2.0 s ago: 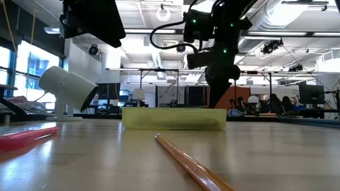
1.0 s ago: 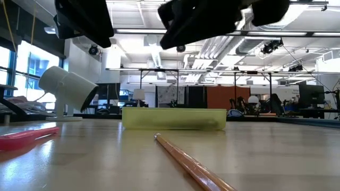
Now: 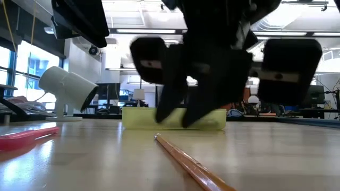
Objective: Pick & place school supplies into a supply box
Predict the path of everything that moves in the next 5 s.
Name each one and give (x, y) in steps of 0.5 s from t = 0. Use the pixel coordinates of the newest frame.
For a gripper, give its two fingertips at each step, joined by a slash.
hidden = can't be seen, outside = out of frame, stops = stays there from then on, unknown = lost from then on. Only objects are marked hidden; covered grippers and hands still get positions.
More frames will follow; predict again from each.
orange wooden pencil: (193, 166) (185, 167) (182, 166) (182, 164) (182, 164) (182, 166) (188, 160) (186, 146) (173, 102) (174, 112) (176, 123)
robot's left gripper: (104, 45)/(106, 33) (98, 48)/(100, 36) (95, 51)/(96, 40) (97, 49)/(99, 38) (99, 47)/(102, 35) (101, 46)/(103, 33) (101, 46)/(103, 33) (101, 46)/(103, 33) (106, 46)/(109, 35) (102, 44)/(104, 32) (105, 44)/(107, 33)
robot's right gripper: (180, 126)/(162, 121) (193, 166)/(175, 162) (222, 162)/(208, 160) (242, 144)/(232, 142) (230, 140)/(218, 137) (232, 145)/(219, 142) (232, 146)/(228, 145) (237, 124)/(236, 124) (216, 85)/(215, 85) (208, 100)/(208, 100) (209, 108)/(208, 106)

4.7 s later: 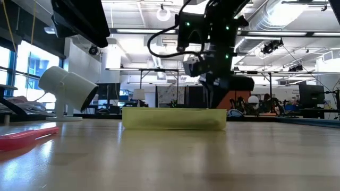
pink highlighter: (24, 137) (24, 137) (24, 137) (24, 137) (24, 137) (24, 137) (24, 137) (25, 134) (47, 133) (71, 132) (70, 133)
robot's left gripper: (105, 45)/(107, 33) (106, 45)/(108, 33) (90, 42)/(92, 28) (20, 74)/(29, 68) outside/(12, 95) (6, 109)/(24, 104) (41, 114)/(56, 109) (37, 140)/(52, 138) (83, 129)/(86, 129) (109, 123)/(110, 122) (99, 97)/(104, 89)
robot's right gripper: (214, 110)/(213, 109) (199, 99)/(197, 97) (173, 72)/(169, 73) (177, 88)/(173, 88) (165, 89)/(162, 89) (160, 88)/(158, 88) (157, 79)/(155, 80) (155, 77)/(153, 77) (154, 77)/(153, 77) (156, 78)/(154, 78) (136, 54)/(130, 54)

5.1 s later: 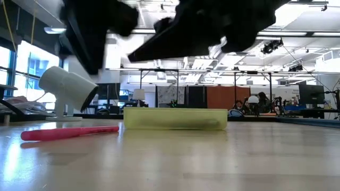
pink highlighter: (70, 133) (70, 133) (70, 133) (70, 133) (90, 114) (118, 105) (145, 113) (167, 119) stops
robot's left gripper: (95, 78)/(100, 71) (94, 10)/(97, 6) (89, 13)/(91, 9) (87, 13)/(90, 9) (88, 12)/(91, 7) (89, 10)/(92, 5) (91, 8)/(94, 2) (92, 7)/(94, 2) outside outside outside
robot's right gripper: (135, 58)/(130, 59) (97, 48)/(97, 52) (74, 109)/(66, 106) (73, 156)/(67, 150) (67, 146)/(67, 145) (135, 58)/(135, 58) (162, 106)/(162, 105) (146, 98)/(146, 95) (118, 68)/(119, 67) (147, 103)/(146, 102) (148, 118)/(148, 117)

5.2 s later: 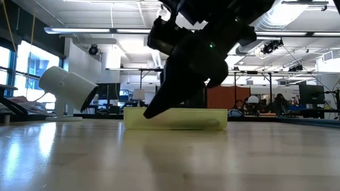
dark green marker: hidden hidden hidden hidden hidden hidden (95, 135) (98, 136) (102, 137) (101, 136) (117, 108)
robot's left gripper: outside outside outside outside outside (4, 141)/(7, 140) (77, 135)/(80, 134) (91, 126)/(96, 126) (74, 45)/(79, 46) (70, 27)/(74, 26) (70, 27)/(74, 26)
robot's right gripper: (146, 117)/(146, 116) (149, 119)/(148, 118) (150, 120)/(149, 119) (150, 120)/(149, 119) (151, 121)/(150, 120) (151, 121)/(150, 120) (124, 88)/(122, 88) (132, 103)/(130, 101) (132, 89)/(129, 90) (91, 136)/(88, 132) (106, 160)/(106, 160)

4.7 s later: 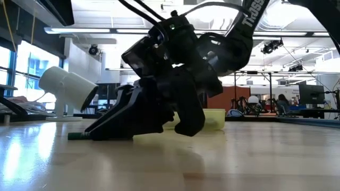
yellow translucent supply box: (175, 118) (176, 118) (176, 118) (176, 118) (176, 118) (176, 118) (175, 118) (170, 118) (166, 118) stops
gray pen: (179, 124) (180, 124) (180, 124) (180, 124) (180, 124) (180, 124) (178, 124) (174, 124) (170, 124) stops
orange wooden pencil: (176, 124) (177, 124) (177, 124) (177, 124) (177, 124) (177, 124) (176, 123) (171, 123) (167, 123) stops
pink highlighter: (167, 120) (169, 120) (169, 120) (169, 120) (169, 120) (169, 120) (168, 120) (163, 119) (159, 119) stops
dark green marker: (100, 136) (128, 90) (174, 73) (179, 107) (176, 118) (176, 118) (174, 119) (171, 120) (167, 122) stops
robot's left gripper: (69, 27)/(74, 26) (69, 27)/(74, 26) (67, 27)/(72, 26) (70, 27)/(75, 26) (82, 28)/(88, 26) (131, 86)/(132, 86) (148, 130)/(148, 130) (150, 130)/(150, 130) (149, 130)/(149, 130) stops
robot's right gripper: (99, 150)/(95, 146) (107, 141)/(107, 140) (159, 60)/(159, 60) (171, 93)/(171, 93) (185, 93)/(187, 89) (196, 93)/(196, 93) (192, 111)/(192, 111) (194, 118)/(194, 118) (190, 109)/(190, 109) (197, 103)/(197, 103) (210, 115)/(210, 115)

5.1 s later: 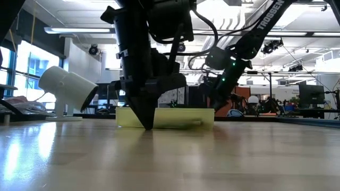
yellow translucent supply box: (165, 118) (165, 118) (163, 118) (160, 117) (158, 114) (155, 110) (149, 100) (147, 101) (144, 118) stops
gray pen: (169, 124) (169, 124) (167, 124) (164, 124) (161, 123) (158, 123) (152, 117) (149, 124) stops
orange wooden pencil: (166, 123) (166, 123) (164, 123) (161, 123) (159, 123) (156, 122) (149, 116) (147, 123) stops
pink highlighter: (158, 119) (158, 119) (157, 119) (153, 119) (151, 119) (148, 118) (142, 113) (140, 120) stops
dark green marker: (167, 122) (167, 122) (166, 123) (164, 124) (163, 124) (160, 124) (154, 116) (154, 124) stops
robot's left gripper: (149, 132)/(149, 132) (150, 131)/(150, 131) (151, 131)/(151, 131) (150, 131)/(150, 131) (149, 131)/(149, 131) (149, 131)/(149, 131) (149, 131)/(149, 131) (150, 131)/(151, 132) (137, 110)/(138, 110) (92, 106)/(92, 106) (99, 128)/(99, 129)
robot's right gripper: (209, 115)/(209, 115) (210, 119)/(210, 119) (207, 123)/(207, 123) (200, 111)/(200, 111) (195, 97)/(195, 97) (193, 89)/(193, 89) (190, 67)/(190, 67) (193, 51)/(193, 51) (188, 81)/(188, 81) (189, 97)/(189, 97) (190, 110)/(190, 110)

